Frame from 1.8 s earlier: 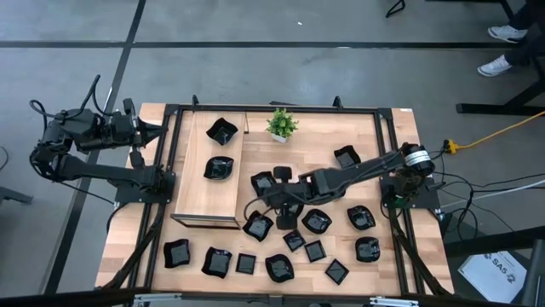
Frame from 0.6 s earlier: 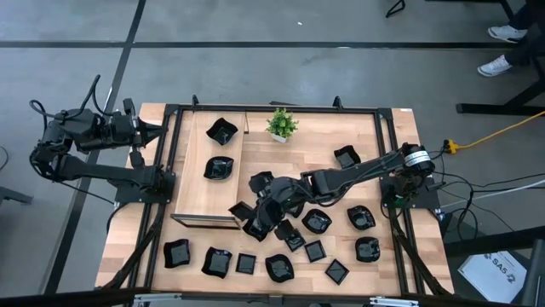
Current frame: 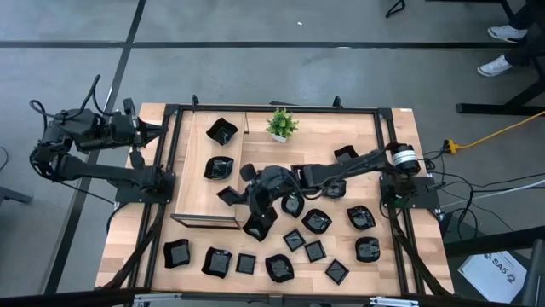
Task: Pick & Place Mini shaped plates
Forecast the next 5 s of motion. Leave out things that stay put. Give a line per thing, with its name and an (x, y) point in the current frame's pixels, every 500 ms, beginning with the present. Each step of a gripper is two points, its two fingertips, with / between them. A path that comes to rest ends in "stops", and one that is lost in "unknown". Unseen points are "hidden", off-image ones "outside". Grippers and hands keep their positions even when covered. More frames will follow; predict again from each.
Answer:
black square mini plate: (229, 196) (224, 198) (225, 196) (226, 194) (226, 194) (226, 194) (223, 195) (219, 196) stops
robot's right gripper: (234, 202)/(234, 202) (229, 204)/(229, 204) (230, 200)/(228, 197) (233, 196)/(231, 192) (240, 187)/(240, 186) (237, 191)/(237, 191) (237, 190)/(237, 189) (233, 194)/(233, 193) (238, 198)/(238, 198) (263, 207)/(263, 206) (282, 200)/(282, 200)

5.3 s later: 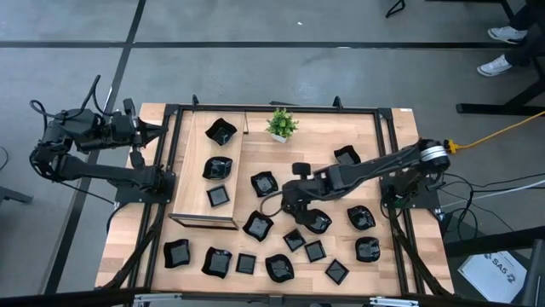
black wavy mini plate: (258, 226) (258, 226) (258, 226) (258, 226) (258, 226) (258, 225) (257, 222) (258, 222) (259, 218) (263, 202) (267, 186)
robot's right gripper: (290, 196)/(290, 196) (290, 195)/(290, 194) (279, 223)/(278, 222) (271, 235)/(266, 226) (270, 230)/(267, 224) (272, 228)/(270, 224) (270, 227)/(270, 227) (267, 228)/(266, 228) (273, 224)/(273, 224) (283, 210)/(283, 210) (286, 187)/(286, 187)

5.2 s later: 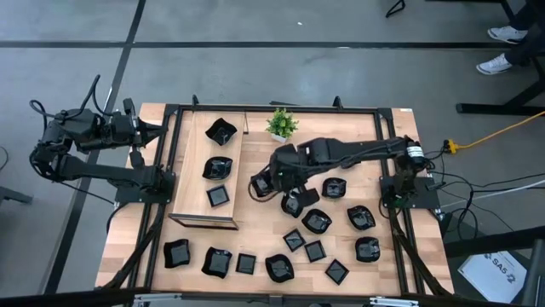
black wavy mini plate: (268, 179) (261, 163) (254, 148) (244, 135) (229, 130) (221, 130) stops
robot's right gripper: (287, 181)/(287, 181) (281, 167)/(281, 167) (271, 154)/(271, 154) (256, 142)/(256, 142) (242, 135)/(242, 135) (235, 135)/(235, 135) (236, 133)/(236, 133) (235, 133)/(234, 130) (244, 149)/(243, 145) (255, 169)/(254, 167) (275, 181)/(275, 180)

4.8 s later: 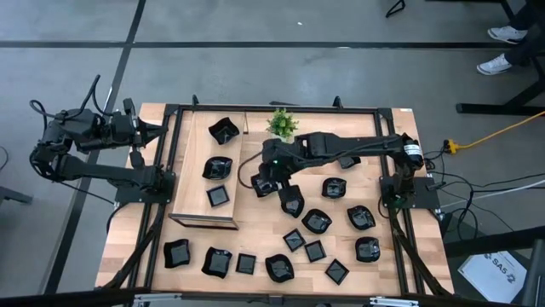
black leaf-shaped mini plate: (293, 203) (293, 203) (293, 203) (293, 203) (293, 203) (293, 203) (293, 203) (293, 202) (293, 201) (294, 197) (293, 184)
robot's right gripper: (267, 177)/(267, 177) (284, 184)/(284, 184) (283, 208)/(283, 207) (282, 225)/(282, 225) (283, 225)/(283, 220) (286, 218)/(287, 213) (287, 215)/(288, 210) (288, 216)/(289, 212) (288, 213)/(289, 211) (292, 207)/(292, 207) (292, 193)/(292, 193)

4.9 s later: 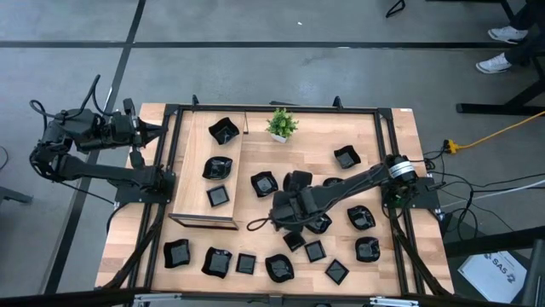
black leaf-shaped mini plate: (294, 186) (289, 175) (267, 166) (247, 170) (227, 173) (219, 171) (215, 168) (214, 167) (212, 162) stops
robot's right gripper: (292, 195)/(292, 195) (288, 185)/(288, 185) (268, 175)/(268, 174) (240, 179)/(240, 179) (229, 184)/(229, 183) (222, 181)/(222, 181) (224, 177)/(223, 176) (224, 175)/(220, 166) (224, 168)/(221, 158) (233, 184)/(230, 175) (258, 208)/(256, 199)

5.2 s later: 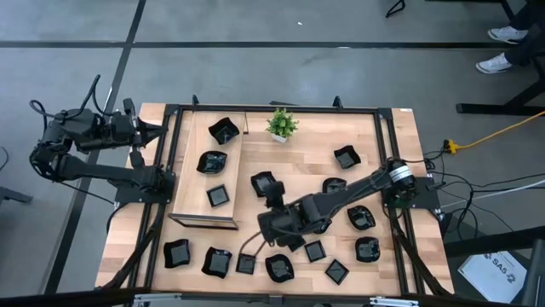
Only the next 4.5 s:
black square mini plate: (294, 240) (294, 240) (294, 240) (294, 240) (294, 240) (294, 240) (294, 237) (287, 228) (271, 212) (244, 199)
robot's right gripper: (268, 215)/(266, 205) (283, 248)/(280, 237) (290, 258)/(287, 247) (295, 257)/(292, 247) (296, 256)/(293, 247) (300, 253)/(298, 244) (297, 245)/(297, 245) (291, 238)/(290, 238) (276, 218)/(276, 218) (250, 200)/(250, 200)

